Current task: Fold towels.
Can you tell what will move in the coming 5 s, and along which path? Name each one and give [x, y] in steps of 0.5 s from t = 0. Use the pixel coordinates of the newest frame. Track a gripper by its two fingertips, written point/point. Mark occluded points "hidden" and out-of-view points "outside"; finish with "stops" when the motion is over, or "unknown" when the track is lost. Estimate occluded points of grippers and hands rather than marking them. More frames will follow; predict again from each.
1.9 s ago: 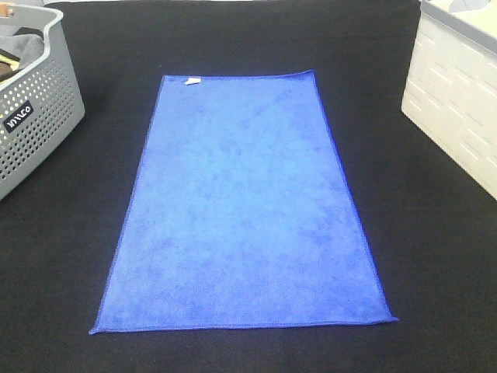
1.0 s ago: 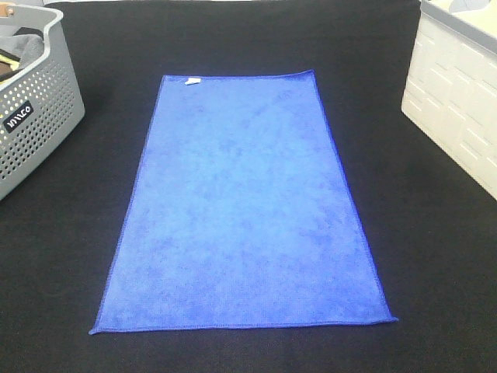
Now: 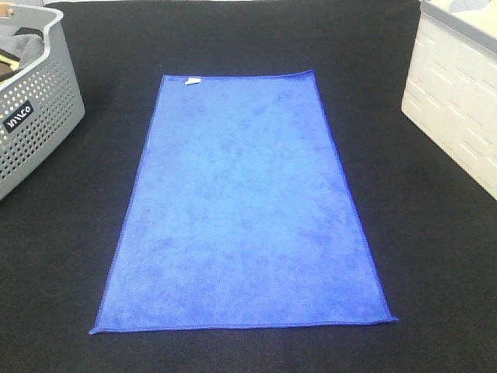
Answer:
left gripper: outside outside outside outside outside outside [55, 227]/[4, 258] [84, 234]/[35, 263] [123, 244]/[76, 270] [162, 254]/[118, 278] [161, 261]/[134, 277]
right gripper: outside outside outside outside outside outside [427, 246]/[485, 272] [407, 251]/[460, 275] [380, 258]/[424, 280] [353, 265]/[389, 285] [346, 270]/[368, 284]

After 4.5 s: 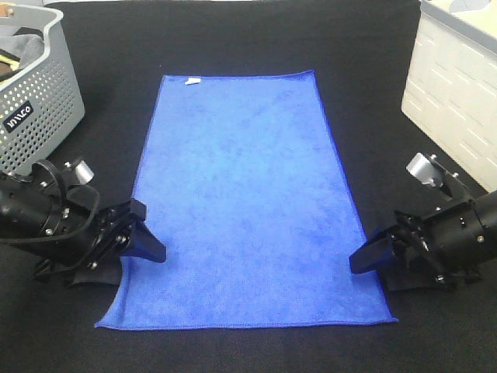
blue towel: [241, 208] [242, 208] [243, 208] [236, 219] [232, 248] [228, 241] [226, 177] [227, 140] [228, 141] stops
left gripper: [165, 255]/[121, 278] [161, 262]/[135, 277] [157, 269]/[149, 276] [132, 288]/[126, 294] [105, 326]/[98, 333] [104, 308]/[98, 315] [123, 172]/[118, 176] [151, 85]/[146, 90] [160, 92]/[155, 97] [174, 99]/[144, 113] [166, 125]/[135, 141]
right gripper: [351, 266]/[387, 285] [345, 270]/[367, 284] [339, 275]/[347, 282] [353, 281]/[359, 288] [372, 335]/[378, 344] [365, 300]/[371, 308] [332, 156]/[337, 160] [322, 86]/[327, 90] [319, 97]/[324, 101] [306, 100]/[342, 113] [307, 113]/[345, 129]

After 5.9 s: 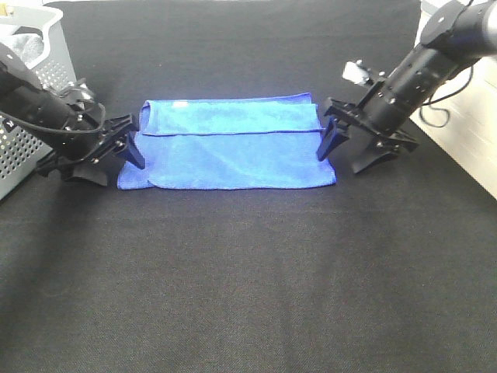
blue towel: [228, 145] [229, 145] [230, 146] [226, 165] [220, 192] [221, 184] [220, 167] [220, 171] [222, 170] [222, 169] [217, 167]
left gripper: [144, 166]/[106, 183] [163, 166]/[128, 181] [155, 183]/[140, 189] [131, 208]/[124, 211] [109, 232]/[102, 234] [117, 179]/[111, 180] [132, 143]/[126, 145] [145, 153]/[117, 162] [141, 148]/[95, 165] [149, 161]/[104, 179] [133, 168]/[120, 173]
right gripper: [319, 159]/[354, 171] [294, 163]/[331, 173] [306, 170]/[321, 173] [323, 185]/[329, 186] [332, 211]/[339, 212] [321, 169]/[328, 170] [314, 137]/[320, 138] [299, 143]/[328, 152] [308, 147]/[359, 153] [323, 150]/[381, 150] [323, 150]/[381, 149]

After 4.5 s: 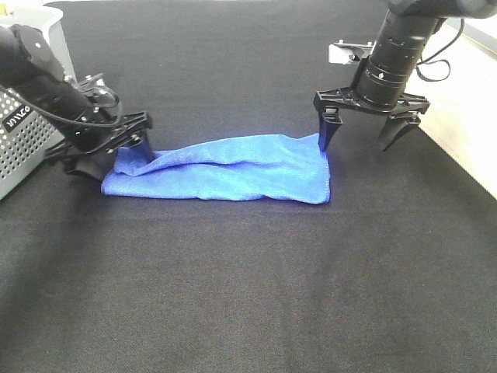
blue towel: [222, 169] [218, 167] [185, 158] [194, 157] [217, 163] [223, 166] stops
left gripper: [150, 160]/[103, 180] [134, 168]/[119, 174] [109, 118]/[100, 121] [169, 109]/[159, 112] [252, 116]/[214, 127] [246, 103]/[192, 118] [193, 84]/[138, 97] [152, 68]/[96, 81] [149, 52]/[93, 65] outside outside
right gripper: [323, 150]/[381, 150] [323, 150]/[381, 149] [320, 149]/[379, 150] [319, 150]/[378, 152] [321, 145]/[381, 147] [283, 142]/[340, 152] [218, 144]/[269, 165] [179, 143]/[223, 175] [238, 129]/[278, 159] [291, 81]/[346, 100] [355, 17]/[427, 31]

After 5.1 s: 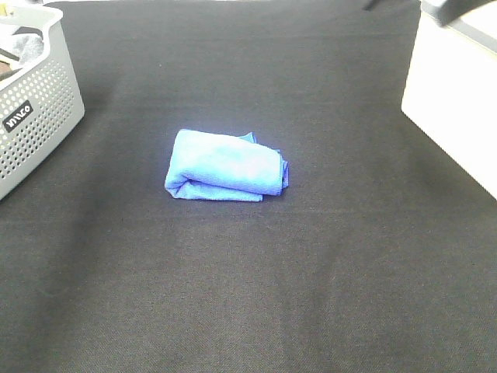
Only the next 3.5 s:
right gripper: [365, 9]/[439, 23] [474, 142]/[495, 159] outside outside outside outside outside outside

